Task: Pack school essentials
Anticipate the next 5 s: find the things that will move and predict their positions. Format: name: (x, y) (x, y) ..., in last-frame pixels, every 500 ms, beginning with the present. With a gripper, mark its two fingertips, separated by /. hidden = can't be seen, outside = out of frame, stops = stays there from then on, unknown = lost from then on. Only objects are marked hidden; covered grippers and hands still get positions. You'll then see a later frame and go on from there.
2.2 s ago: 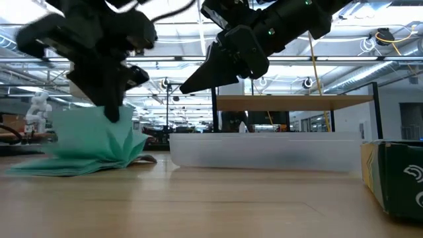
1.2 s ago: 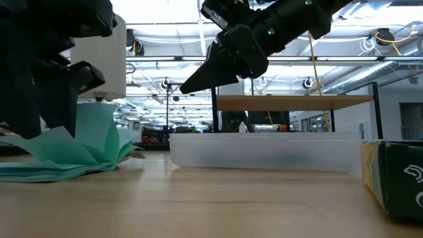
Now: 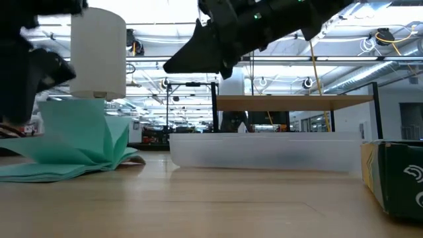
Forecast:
green sticky note pad: (65, 148) (65, 148) (65, 148) (65, 148) (52, 150) (39, 153) (44, 155) (43, 171) (43, 171) (48, 174) (75, 170)
robot's left gripper: (17, 125)/outside (102, 77)/(94, 72) (111, 112)/(97, 107) (94, 129)/(91, 128) (48, 110)/(48, 110) outside outside outside (26, 136)/outside (13, 193)/outside (65, 181)/(59, 183)
robot's right gripper: (164, 69)/(165, 69) (155, 85)/(155, 85) (172, 87)/(172, 87) (172, 87)/(172, 87) (168, 82)/(168, 82) (166, 80)/(167, 81) (140, 85)/(143, 90) (141, 84)/(142, 87) (131, 55)/(132, 57) (124, 147)/(123, 136) (137, 176)/(128, 150)

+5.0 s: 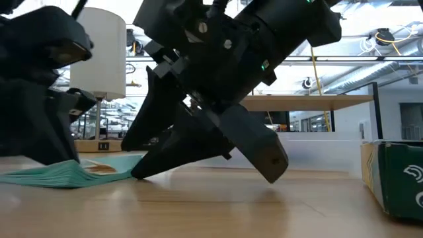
green sticky note pad: (75, 170) (93, 169) (98, 169) (101, 169) (102, 166) (103, 165) (106, 164) (109, 161) (110, 163) (110, 168) (111, 167)
robot's left gripper: (65, 181)/(59, 183) (88, 177)/(83, 179) (91, 177)/(86, 180) (95, 174)/(89, 176) (98, 172)/(92, 174) (96, 173)/(90, 175) (101, 173)/(96, 175) (100, 174)/(94, 177) (100, 174)/(95, 176) (103, 174)/(98, 176) (104, 173)/(100, 175)
robot's right gripper: (137, 176)/(128, 150) (147, 178)/(132, 151) (163, 182)/(146, 157) (165, 178)/(146, 155) (153, 172)/(135, 147) (150, 165)/(136, 145) (146, 171)/(128, 138) (138, 138)/(125, 110) (142, 133)/(129, 107) (156, 155)/(138, 130) (162, 171)/(145, 142)

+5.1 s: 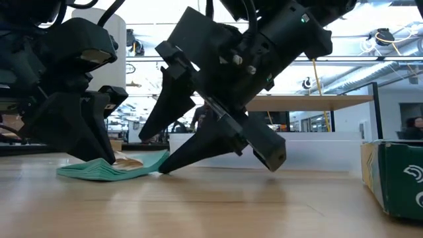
green sticky note pad: (112, 167) (114, 164) (115, 163) (118, 163) (119, 163) (119, 162) (119, 141) (124, 133) (151, 102) (184, 65) (216, 27)
robot's left gripper: (104, 173)/(100, 175) (104, 173)/(100, 175) (104, 173)/(99, 176) (105, 174)/(101, 176) (109, 173)/(105, 175) (109, 173)/(105, 175) (114, 125)/(107, 127) (112, 60)/(92, 58) (107, 60)/(95, 67) (98, 65)/(86, 69) (103, 89)/(91, 91)
robot's right gripper: (161, 169)/(143, 140) (153, 157)/(140, 134) (148, 151)/(137, 131) (148, 151)/(136, 131) (147, 150)/(138, 133) (144, 144)/(143, 142) (144, 125)/(144, 125) (145, 110)/(145, 110) (153, 96)/(153, 96) (172, 19)/(172, 19) outside

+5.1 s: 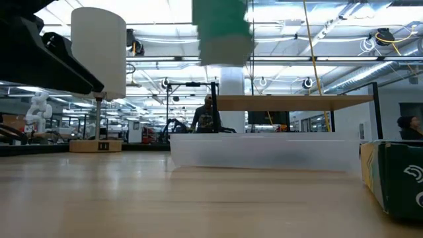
green sticky note pad: (223, 20) (245, 16) (273, 50) (284, 95) (291, 112) (298, 124) (306, 134) (315, 153) stops
robot's left gripper: (103, 89)/(91, 91) (110, 92)/(104, 92) (110, 92)/(104, 91) (114, 93)/(109, 93) (117, 94)/(112, 96) (117, 93)/(112, 96) (117, 93)/(113, 96) (121, 98)/(118, 100) (127, 90)/(124, 89) (139, 58)/(125, 44) (175, 32)/(167, 12)
robot's right gripper: outside outside (277, 14)/(277, 14) (290, 59)/(290, 59) (301, 81)/(301, 81) (315, 98)/(313, 97) (336, 113)/(319, 103) (313, 61)/(302, 65) (277, 83)/(277, 83) (336, 56)/(336, 57) outside

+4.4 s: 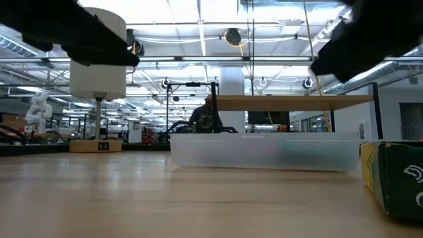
green and yellow Crayola box: (406, 180) (406, 180) (406, 180) (406, 180) (406, 180) (406, 180) (405, 182) (404, 183) (401, 183) (398, 184) (393, 183)
robot's left gripper: (139, 62)/(127, 50) (157, 38)/(144, 18) (217, 28)/(224, 5) (210, 31)/outside (216, 35)/(231, 6) (369, 1)/outside (405, 99)/(422, 95) (376, 150)/(385, 151) (363, 158)/(371, 159) (356, 163)/(363, 164) (336, 171)/(343, 174)
robot's right gripper: (308, 71)/(308, 71) outside outside/(384, 26) outside/(362, 92) outside/(364, 117) outside/(401, 97) outside outside outside/(407, 96) outside/(409, 94) outside/(390, 125)

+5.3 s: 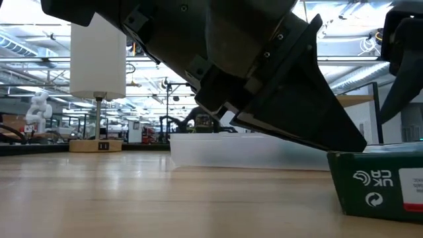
green and yellow Crayola box: (390, 182) (389, 182) (387, 176) (383, 167) (380, 158) (379, 156) (379, 156) hidden hidden hidden hidden
robot's left gripper: (332, 175)/(338, 178) (331, 178)/(337, 180) (323, 182)/(330, 185) (319, 184)/(325, 187) (320, 167)/(326, 168) (320, 142)/(326, 142) (332, 116)/(339, 116) (248, 17)/(252, 14) (198, 38)/(201, 37) (150, 28)/(151, 28) (148, 33)/(146, 30)
robot's right gripper: outside/(381, 127) outside/(365, 109) outside/(356, 82) (416, 178)/(358, 101) (403, 162)/(367, 114) (395, 152)/(375, 126) (397, 153)/(375, 126) (390, 131)/(369, 102) (327, 20)/(318, 3) outside outside

